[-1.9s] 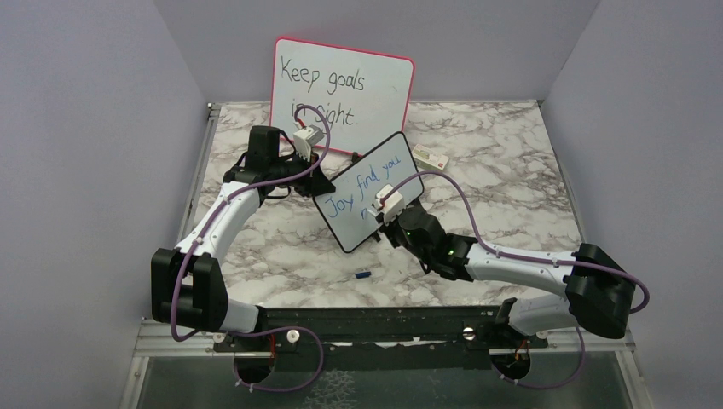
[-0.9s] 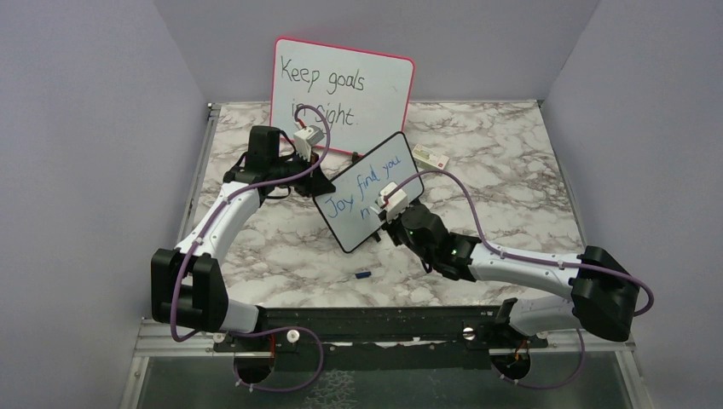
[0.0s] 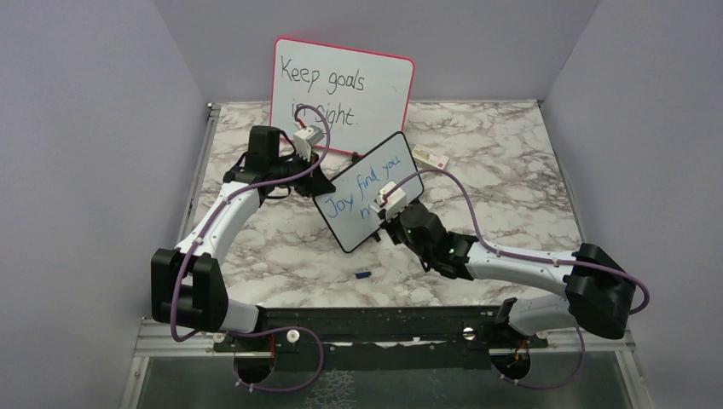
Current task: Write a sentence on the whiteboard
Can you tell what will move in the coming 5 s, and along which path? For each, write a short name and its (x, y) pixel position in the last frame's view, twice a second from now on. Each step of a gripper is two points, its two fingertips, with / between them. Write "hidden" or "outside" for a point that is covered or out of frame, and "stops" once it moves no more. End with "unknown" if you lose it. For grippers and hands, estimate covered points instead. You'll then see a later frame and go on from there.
white marker pen: (382, 217) (382, 219) (383, 222) (385, 219) (385, 218) (385, 216) (384, 215) (382, 218) (392, 206) stops

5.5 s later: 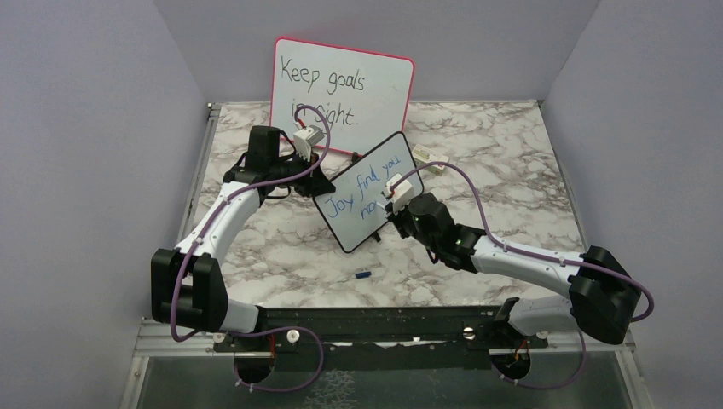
white marker pen: (390, 214) (390, 212) (391, 211) (391, 209) (392, 210) (394, 210) (396, 208) (398, 205) stops
robot's right gripper: (389, 211)/(392, 209) (391, 213)/(393, 210) (391, 211)/(394, 209) (391, 209)/(394, 206) (392, 209)/(395, 207) (396, 211)/(399, 209) (396, 208)/(399, 206) (394, 203)/(397, 201) (403, 207)/(406, 205) stops

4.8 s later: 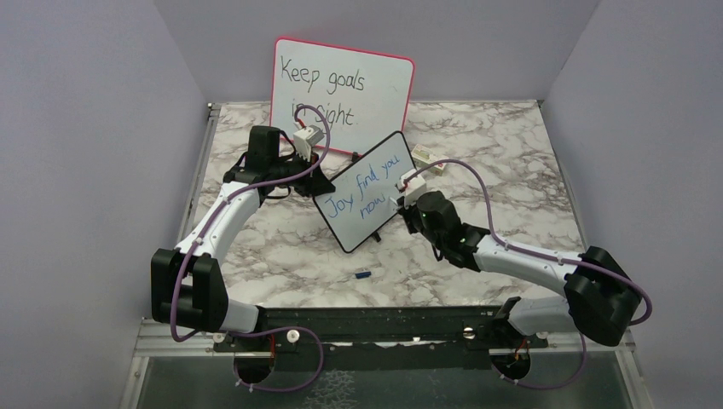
white marker pen: (400, 208) (410, 199) (422, 193) (427, 200) (432, 205) stops
robot's left gripper: (334, 187)/(334, 187) (329, 185)/(333, 187) (323, 170)/(333, 176) (350, 230)/(363, 242) (358, 259)/(369, 271) (361, 271)/(369, 280) (365, 276)/(367, 278) (369, 279)/(373, 282) (369, 281)/(374, 286) (369, 284)/(371, 286) (363, 282)/(364, 283)
robot's right gripper: (400, 207)/(403, 205) (410, 197)/(413, 195) (424, 195)/(427, 194) (430, 202)/(433, 201) (433, 208)/(436, 207) stops

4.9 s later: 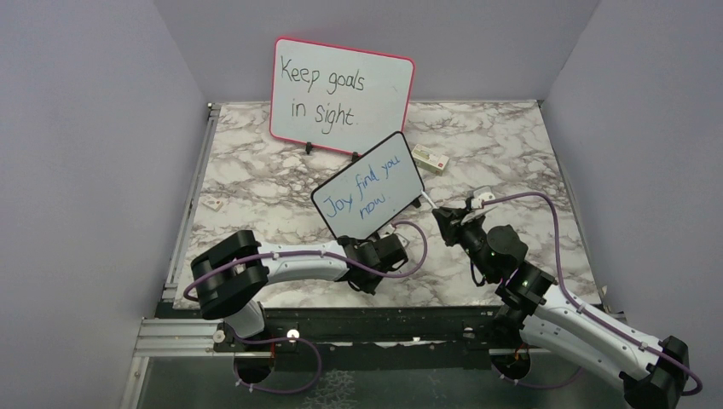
white marker pen: (435, 207) (434, 208) (430, 208) (403, 229) (392, 239) (389, 242) (387, 241) stops
blue marker cap: hidden hidden (365, 211) (355, 226) (355, 233) (358, 237) (359, 238) stops
robot's left gripper: (368, 284)/(369, 286) (366, 263)/(367, 264) (356, 232)/(357, 233) (349, 227)/(349, 229) (353, 234)/(353, 236) (355, 237)/(356, 239) (357, 239)/(357, 241) (358, 240)/(358, 242) stops
robot's right gripper: (435, 208)/(439, 207) (437, 208)/(440, 207) (431, 211)/(434, 209) (411, 228)/(412, 224) (398, 244)/(399, 240) (397, 243)/(398, 239) (397, 241)/(398, 237) (396, 241)/(397, 238) (395, 242)/(396, 238) (392, 240)/(393, 237) (386, 241)/(387, 238)

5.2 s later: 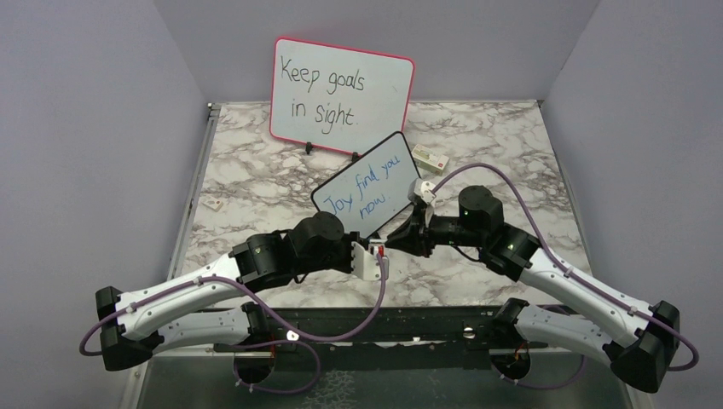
white marker pen: (382, 242) hidden hidden hidden (387, 235) (385, 236) (395, 228) (431, 214) (450, 219) hidden (461, 242)
blue marker cap: (363, 242) hidden hidden hidden hidden hidden hidden (422, 203) (448, 208) hidden (465, 223)
robot's left gripper: (363, 243)/(363, 244) (397, 232)/(397, 232) (370, 219)/(371, 236) (368, 224)/(368, 239) (368, 232)/(368, 236) (366, 241)/(366, 242) (366, 222)/(367, 234) (320, 160)/(342, 185) (254, 162)/(293, 166) (230, 184)/(269, 181) (201, 197)/(240, 189)
robot's right gripper: (385, 242)/(385, 239) (378, 236)/(379, 233) (386, 231)/(387, 228) (386, 236)/(387, 232) (387, 237)/(388, 233) (382, 241)/(383, 238) (390, 227)/(391, 224) (437, 214)/(440, 213) (452, 226)/(456, 227) (447, 222)/(469, 231) (497, 180)/(531, 194)

